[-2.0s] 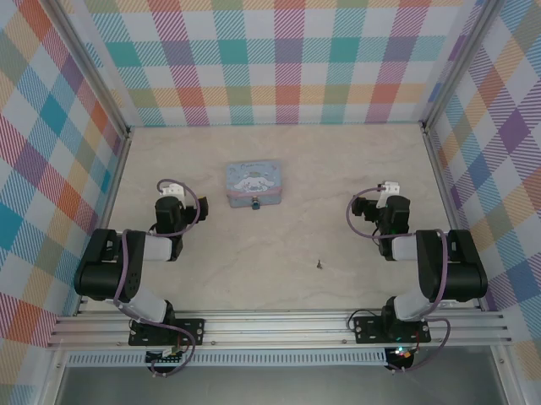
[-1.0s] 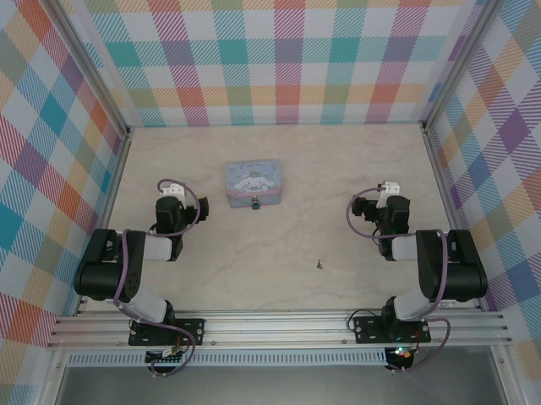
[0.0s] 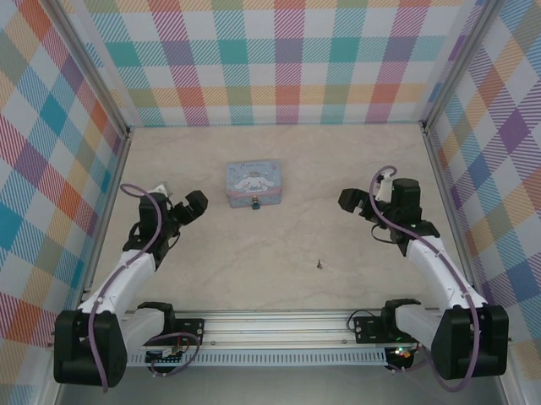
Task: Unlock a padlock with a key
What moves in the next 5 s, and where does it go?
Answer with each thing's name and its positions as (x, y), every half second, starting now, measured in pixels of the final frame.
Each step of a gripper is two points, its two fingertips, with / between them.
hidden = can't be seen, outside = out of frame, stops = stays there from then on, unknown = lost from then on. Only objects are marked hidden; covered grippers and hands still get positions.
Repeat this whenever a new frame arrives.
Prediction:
small metal key: (320, 264) (320, 264) (320, 264) (320, 264) hidden hidden hidden (292, 209) stops
robot's left gripper: (175, 207)/(198, 194) (194, 207)/(214, 193) (203, 215)/(223, 202) (202, 216)/(222, 203) (201, 216)/(222, 203) (201, 212)/(221, 200) (234, 201)/(247, 196) (268, 191)/(276, 188) (276, 191)/(282, 189) (276, 188)/(282, 186) (279, 196)/(284, 193)
robot's right gripper: (343, 195)/(366, 201) (319, 221)/(342, 230) (315, 256)/(333, 260) (312, 265)/(327, 267) (319, 265)/(323, 266) (316, 257)/(316, 257) (299, 213)/(299, 213) (295, 208)/(295, 208) (301, 208)/(301, 208) (301, 216)/(301, 216) (298, 218)/(299, 218)

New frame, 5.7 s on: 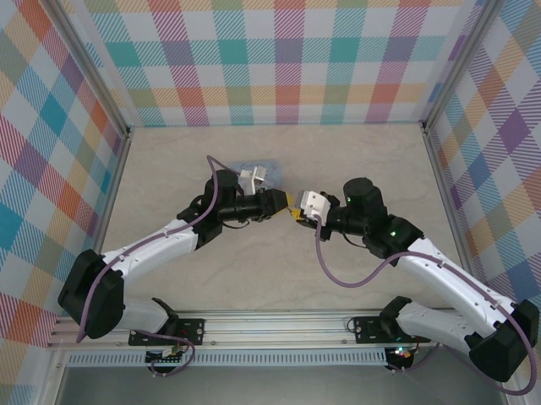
robot's left gripper: (289, 200)/(293, 198) (290, 198)/(293, 196) (289, 198)/(292, 196) (288, 198)/(292, 194) (286, 199)/(292, 194) (285, 201)/(292, 193) (286, 200)/(290, 192) (288, 197)/(289, 194) (284, 198)/(284, 198) (281, 196)/(281, 196) (286, 196)/(286, 196)
robot's right gripper: (294, 210)/(295, 210) (293, 208)/(293, 208) (293, 208)/(293, 208) (294, 208)/(294, 207) (296, 205)/(296, 205) (297, 201)/(297, 201) (295, 200)/(296, 199) (295, 202)/(295, 201) (296, 210)/(306, 197) (302, 205)/(308, 194) (293, 208)/(294, 200)

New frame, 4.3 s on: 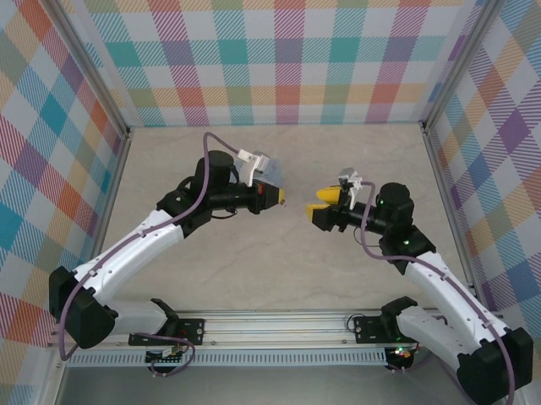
light blue cartoon tin box: (254, 183) (254, 183) (254, 183) (254, 183) (254, 183) (254, 183) (254, 183) (254, 183) (255, 182) (266, 192) (274, 203)
small teal padlock: hidden hidden hidden hidden hidden hidden (255, 204) (256, 204) (258, 203) (264, 213) (270, 223)
small metal key: (283, 203) (286, 206) (287, 208) (286, 207) (285, 206) (287, 207) (287, 205) (289, 205) (293, 206) (300, 205) (297, 207)
robot's left gripper: (281, 190)/(281, 191) (285, 195)/(285, 195) (287, 196)/(287, 197) (287, 196)/(287, 196) (287, 197)/(287, 197) (265, 178)/(280, 190) (207, 209)/(227, 199) (208, 185)/(230, 174) (223, 177)/(245, 172) (241, 179)/(256, 179) (248, 188)/(266, 192)
robot's right gripper: (307, 205)/(318, 191) (296, 206)/(298, 198) (291, 208)/(291, 201) (286, 208)/(286, 203) (286, 206)/(286, 205) (290, 208)/(290, 208) (289, 210)/(289, 209) (292, 206)/(293, 206) (295, 209)/(296, 209) (303, 206)/(303, 206) (301, 209)/(301, 209)

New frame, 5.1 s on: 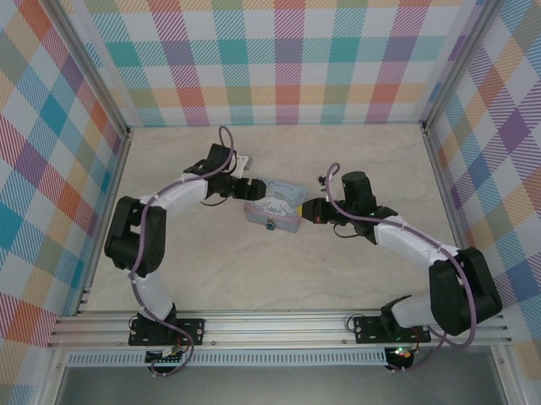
small metal key: (297, 208) (292, 205) (288, 203) (285, 202) (285, 202) (285, 201) (285, 201) (285, 201) (289, 199) (294, 197) hidden
robot's left gripper: (243, 186)/(263, 190) (231, 218)/(250, 221) (247, 228)/(264, 232) (252, 227)/(269, 233) (259, 222)/(273, 228) (265, 219)/(276, 223) (270, 216)/(279, 219) (273, 215)/(280, 217) (275, 217)/(279, 218) stops
robot's right gripper: (299, 208)/(299, 208) (291, 207)/(291, 207) (287, 201)/(287, 201) (287, 203)/(287, 204) (287, 203)/(287, 204) (287, 203)/(287, 203) (287, 203)/(287, 203) (287, 202)/(287, 202) (288, 202)/(288, 202) (303, 215)/(303, 215) (298, 238)/(299, 238)

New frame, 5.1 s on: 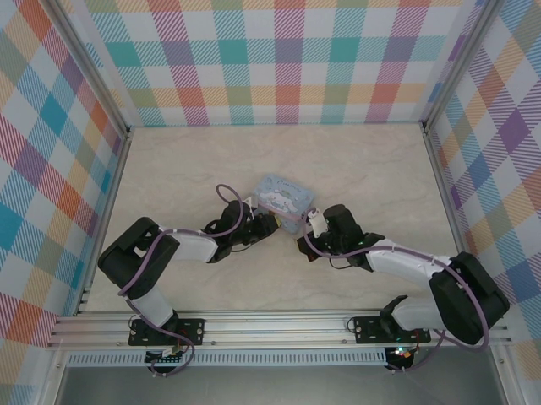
small metal key: hidden hidden hidden hidden hidden hidden hidden hidden (288, 221) (299, 222) (296, 219)
robot's left gripper: (275, 221)/(278, 220) (281, 220)/(284, 218) (282, 220)/(285, 218) (281, 220)/(284, 218) (281, 220)/(284, 218) (282, 220)/(284, 218) (281, 219)/(284, 217) (281, 219)/(284, 217) (281, 220)/(284, 217) (278, 217)/(280, 214) (278, 211)/(279, 208)
robot's right gripper: (298, 240)/(298, 240) (296, 238)/(296, 237) (296, 235)/(296, 235) (293, 230)/(293, 230) (293, 230)/(293, 230) (292, 229)/(293, 229) (291, 226)/(292, 226) (291, 226)/(292, 226) (291, 220)/(291, 220) (304, 223)/(304, 223) (299, 216)/(299, 216)

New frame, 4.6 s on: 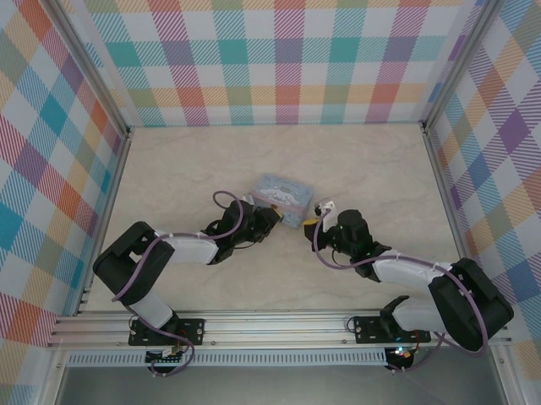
small metal key: (302, 222) (294, 219) (292, 215) (290, 213) (288, 213) (287, 212) (287, 212) (287, 212) (287, 212) stops
robot's right gripper: (304, 222)/(305, 222) (299, 216)/(299, 216) (298, 211)/(299, 211) (296, 209)/(296, 209) (294, 209)/(295, 209) (293, 209)/(294, 209) (294, 208)/(294, 208) (293, 208)/(294, 208) (292, 210)/(293, 210) (291, 211)/(292, 211) (288, 211)/(288, 211)

